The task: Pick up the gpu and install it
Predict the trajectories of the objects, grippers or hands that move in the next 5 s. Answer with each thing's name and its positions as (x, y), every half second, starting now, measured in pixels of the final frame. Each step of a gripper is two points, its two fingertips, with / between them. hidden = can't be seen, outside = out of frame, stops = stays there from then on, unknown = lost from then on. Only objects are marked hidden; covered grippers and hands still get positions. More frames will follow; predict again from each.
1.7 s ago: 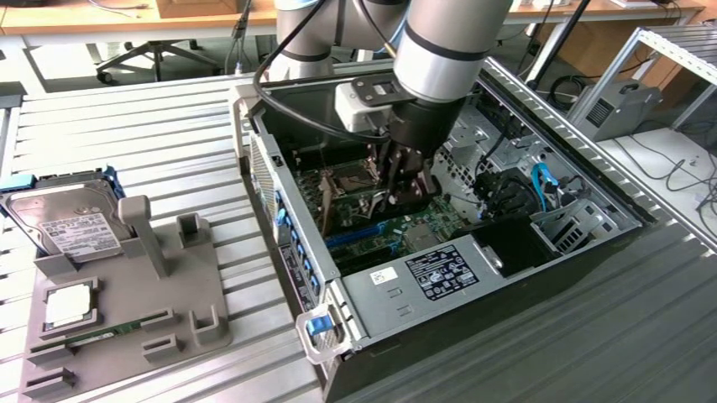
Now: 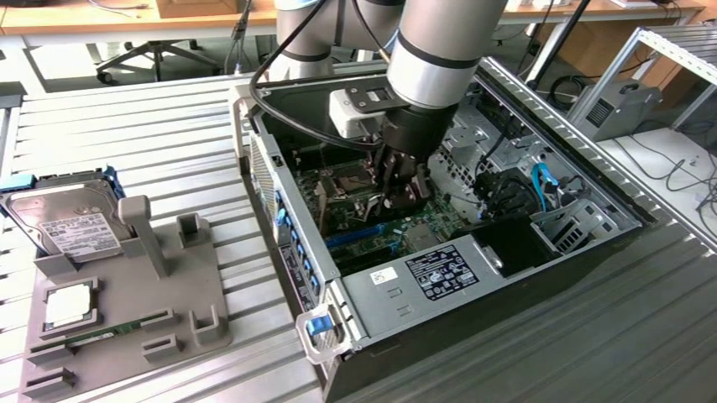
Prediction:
graphics card with metal bracket: (373, 204) (372, 204) (369, 204) (366, 206) (363, 208) (359, 210) (356, 212) (355, 214) stops
gripper: (378, 203)/(383, 212) (377, 202)/(382, 211) (375, 202)/(380, 211) (372, 203)/(377, 213) (368, 207)/(373, 217) (366, 208)/(371, 218) (364, 210)/(369, 219) (363, 212)/(368, 221) stops

